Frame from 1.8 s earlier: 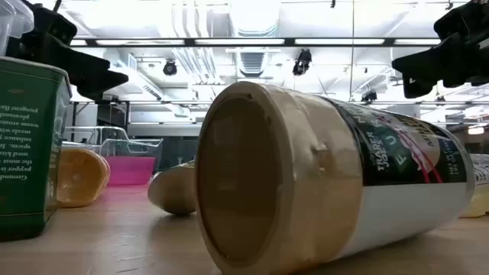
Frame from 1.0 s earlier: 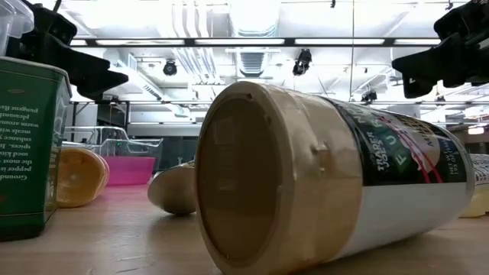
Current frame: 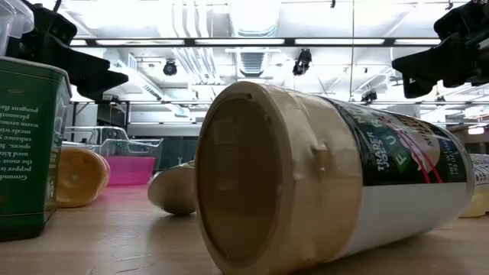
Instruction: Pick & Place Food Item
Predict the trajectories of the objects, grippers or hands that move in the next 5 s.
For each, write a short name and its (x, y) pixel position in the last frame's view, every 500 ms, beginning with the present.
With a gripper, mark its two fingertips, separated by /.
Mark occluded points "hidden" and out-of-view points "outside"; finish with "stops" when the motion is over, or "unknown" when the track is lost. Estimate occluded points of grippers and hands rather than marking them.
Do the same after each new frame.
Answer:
robot's left gripper: (128, 79)/(109, 68) (128, 79)/(109, 68) (128, 79)/(109, 68) (128, 79)/(109, 68) (128, 78)/(109, 70) (125, 52)/(108, 19) (134, 27)/outside (182, 38)/(186, 12) (214, 74)/(225, 52) (223, 97)/(239, 77) (223, 98)/(237, 78)

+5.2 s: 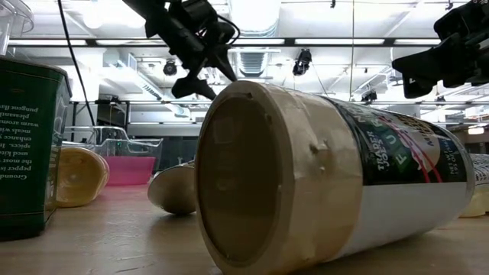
blue snack bag: (208, 174) (208, 174) (208, 174) (208, 174) (207, 174) (206, 173) (207, 170) (212, 164) hidden (187, 80) (158, 103)
robot's left gripper: (218, 101)/(233, 82) (216, 108)/(231, 92) (229, 129)/(243, 124) (226, 151)/(238, 149) (220, 167)/(232, 167) (222, 168)/(229, 168) (226, 168)/(226, 168) (236, 152)/(236, 152) (235, 87)/(235, 87) (192, 60)/(192, 60) (151, 82)/(151, 82)

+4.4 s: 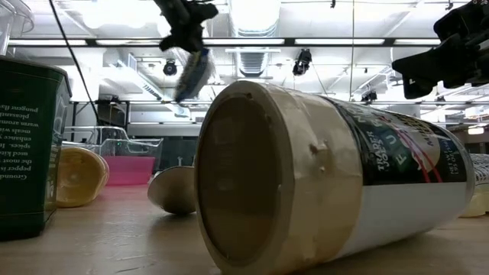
blue snack bag: (193, 75) (164, 99) (134, 122) (117, 141) (122, 157) (125, 166) stops
robot's left gripper: (202, 61)/(202, 60) (157, 74)/(157, 74) (131, 111)/(131, 111) (119, 124)/(120, 125) (114, 125)/(125, 129) (143, 99)/(156, 97) (181, 52)/(189, 42) (224, 50)/(230, 37) (270, 72)/(278, 60) (297, 100)/(312, 83) (304, 131)/(321, 121)

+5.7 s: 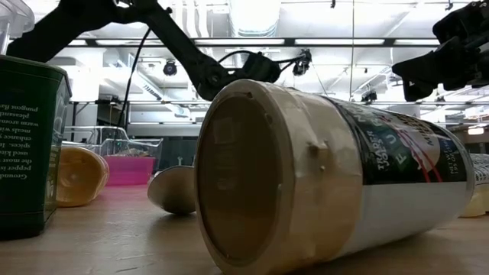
robot's left gripper: (304, 148)/(322, 143) (313, 140)/(332, 133) (308, 146)/(331, 141) (301, 160)/(325, 158) (301, 165)/(324, 163) (303, 169)/(319, 168) (307, 169)/(315, 168) (313, 141)/(322, 138) (306, 158)/(315, 156) (301, 168)/(310, 168) (305, 164)/(312, 164)

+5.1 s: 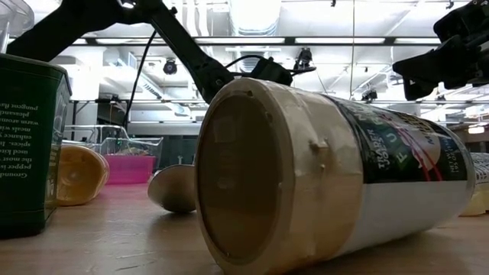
robot's left gripper: (306, 164)/(311, 163) (308, 164)/(308, 164) (276, 164)/(276, 164) (209, 164)/(209, 164) (167, 175)/(167, 175) (177, 155)/(178, 155) (179, 148)/(199, 147) (197, 142)/(230, 134) (188, 159)/(220, 156) (182, 169)/(213, 165) (193, 177)/(222, 168)

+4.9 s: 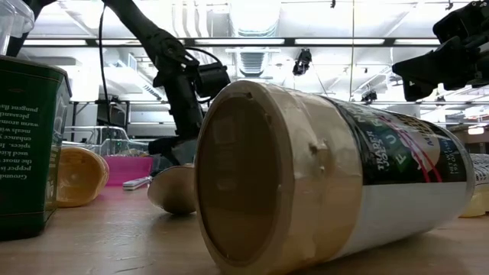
red snack bag: (205, 174) (207, 174) (215, 170) (221, 147) (196, 116) (136, 110) (108, 118) (102, 134) (98, 149) (105, 155) (105, 155)
robot's left gripper: (191, 178)/(222, 168) (204, 174)/(217, 169) (214, 170)/(216, 169) (227, 143)/(228, 142) (189, 95)/(190, 94) (122, 93)/(123, 93) (104, 128)/(106, 128) (97, 141)/(101, 141) (93, 140)/(115, 139) (110, 108)/(134, 103) (146, 86)/(165, 74)

